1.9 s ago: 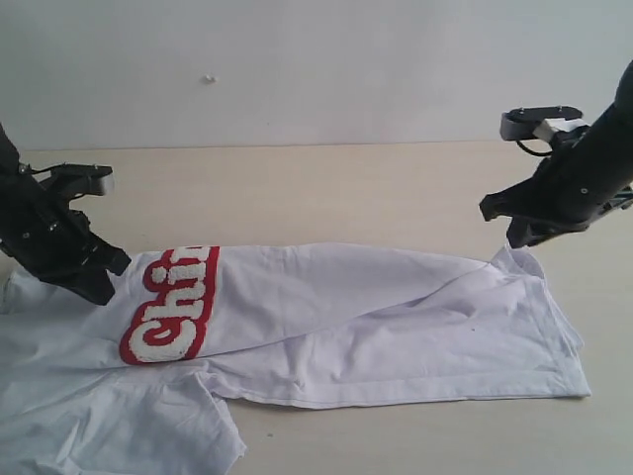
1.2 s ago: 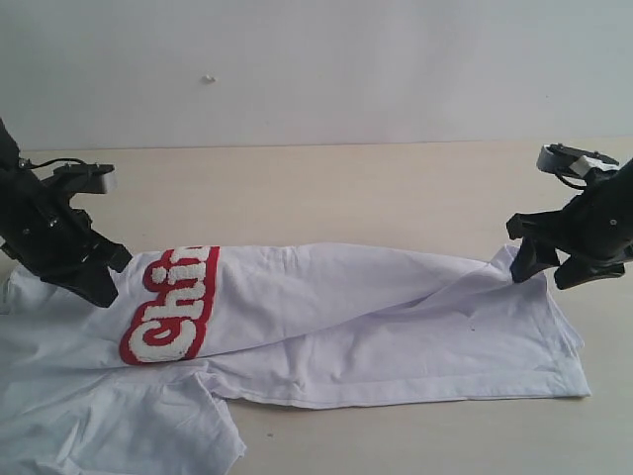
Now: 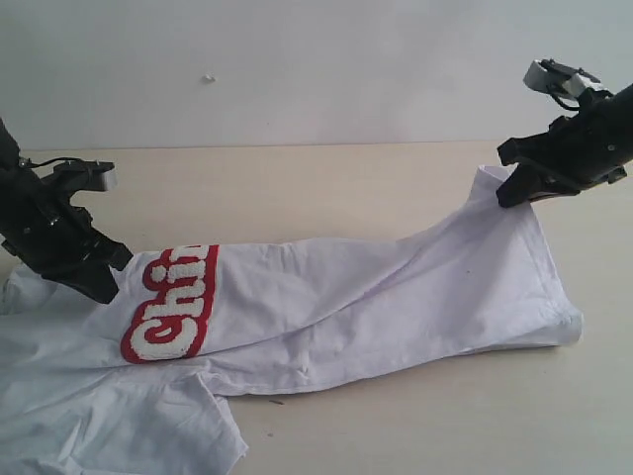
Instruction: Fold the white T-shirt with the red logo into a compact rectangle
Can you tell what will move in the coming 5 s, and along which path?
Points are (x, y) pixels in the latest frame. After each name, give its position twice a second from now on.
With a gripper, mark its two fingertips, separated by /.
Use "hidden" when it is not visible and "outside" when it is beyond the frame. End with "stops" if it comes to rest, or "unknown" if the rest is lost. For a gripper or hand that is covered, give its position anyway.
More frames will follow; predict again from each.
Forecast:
white T-shirt with red logo: (265, 323) (276, 319) (273, 332) (273, 332) (273, 332) (277, 321) (274, 333) (274, 334) (278, 335) (293, 332) (293, 331)
robot's left gripper: (114, 298)/(115, 299) (115, 295)/(115, 295) (115, 295)/(115, 295) (115, 297)/(116, 297) (118, 300)/(119, 300) (114, 297)/(115, 297) (72, 289)/(73, 289) (72, 295)/(72, 295) (70, 296)/(70, 296) (57, 295)/(58, 295) (63, 265)/(63, 265)
robot's right gripper: (501, 203)/(503, 203) (519, 212)/(539, 213) (502, 214)/(544, 219) (501, 225)/(547, 236) (498, 226)/(502, 226) (508, 189)/(510, 189) (539, 235)/(542, 235) (505, 187)/(514, 188) (513, 288)/(513, 288) (521, 285)/(521, 285) (527, 270)/(528, 270)

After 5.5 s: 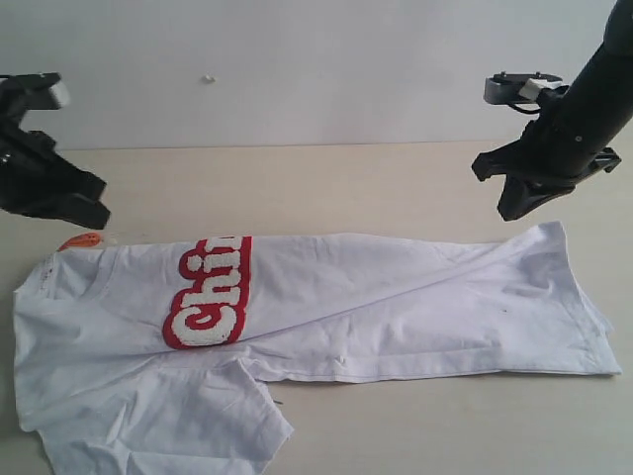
robot's left gripper: (113, 224)/(113, 224) (198, 376)/(201, 380) (243, 433)/(272, 473) (275, 452)/outside (235, 457)/(239, 463) (209, 340)/(212, 345) (179, 310)/(180, 316) (197, 215)/(204, 265) (218, 188)/(230, 241) (171, 161)/(199, 198) (138, 292)/(169, 333)
robot's right gripper: (501, 215)/(507, 214) (487, 213)/(496, 213) (486, 220)/(492, 220) (485, 211)/(492, 212) (483, 211)/(490, 211) (483, 211)/(490, 211) (483, 211)/(490, 211) (483, 211)/(490, 211) (483, 211)/(490, 211) stops

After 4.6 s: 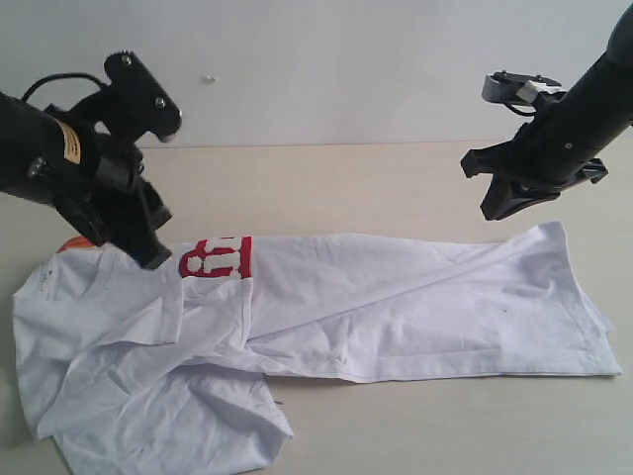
robot's left gripper: (147, 196)/(169, 226) (146, 294)/(178, 334) (157, 314)/(189, 352) (89, 233)/(122, 276) (153, 315)/(184, 354) (100, 258)/(132, 301) (141, 273)/(149, 284) (199, 287)/(212, 322) (209, 303)/(210, 305) (239, 262)/(239, 264) (263, 268)/(256, 305)

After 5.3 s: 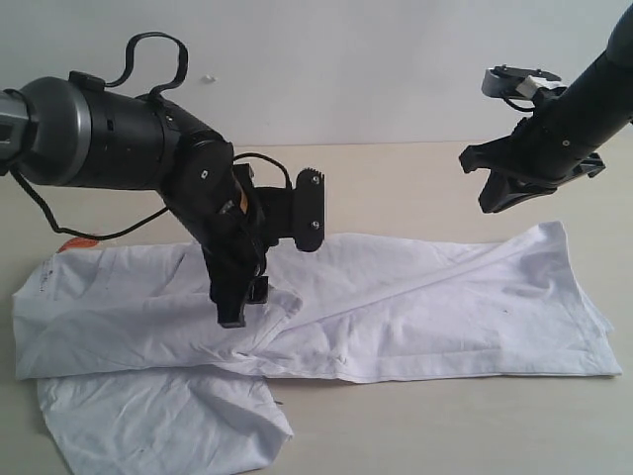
robot's left gripper: (265, 249)/(262, 305) (252, 233)/(264, 280) (283, 328)/(284, 329) (289, 300)/(290, 301) (171, 309)/(187, 329) (196, 229)/(213, 249) (197, 231)/(223, 263) (206, 253)/(213, 261) (210, 230)/(216, 238) (211, 203)/(236, 232) (203, 264)/(223, 290)

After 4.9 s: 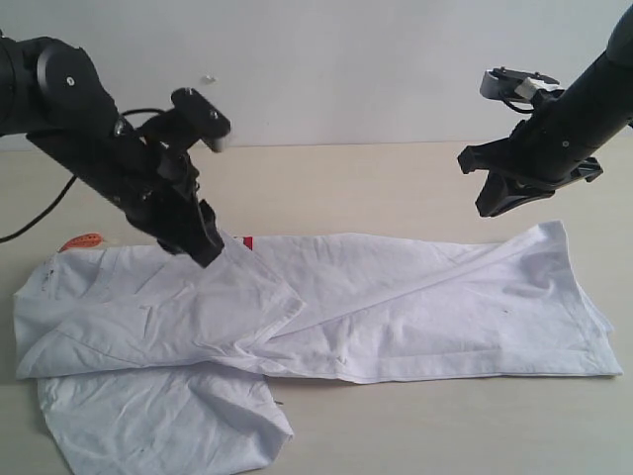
white T-shirt with red logo: (294, 329) (294, 329) (294, 329) (298, 324) (307, 316) stops
robot's left gripper: (203, 232)/(222, 254) (240, 330)/(259, 374) (219, 468)/outside (187, 467)/(188, 472) (202, 364)/(202, 371) (255, 222)/(252, 275) (196, 330)/(217, 368) (164, 329)/(184, 383) (177, 283)/(193, 324) (192, 329)/(193, 330) (195, 294)/(195, 296)

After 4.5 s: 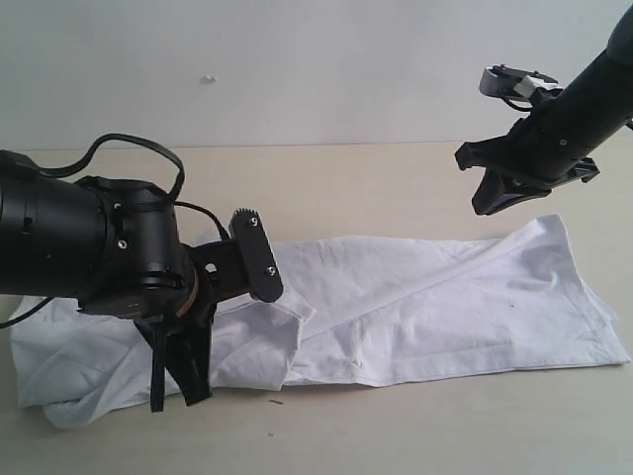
robot's left gripper: (192, 326)/(193, 328) (193, 300)/(193, 302) (218, 243)/(218, 245) (216, 212)/(223, 247) (228, 210)/(242, 243) (219, 325)/(219, 326) (207, 292)/(207, 292) (82, 275)/(83, 276) (3, 279)/(49, 284) (12, 282)/(54, 276) (41, 308)/(78, 298)
robot's right gripper: (473, 209)/(479, 209) (473, 208)/(479, 209) (473, 208)/(480, 208) (473, 208)/(480, 208) (473, 208)/(480, 208) (474, 208)/(480, 208) (475, 202)/(481, 202) (483, 207)/(485, 207) (483, 208)/(485, 208) (483, 203)/(486, 203) (483, 200)/(485, 200)

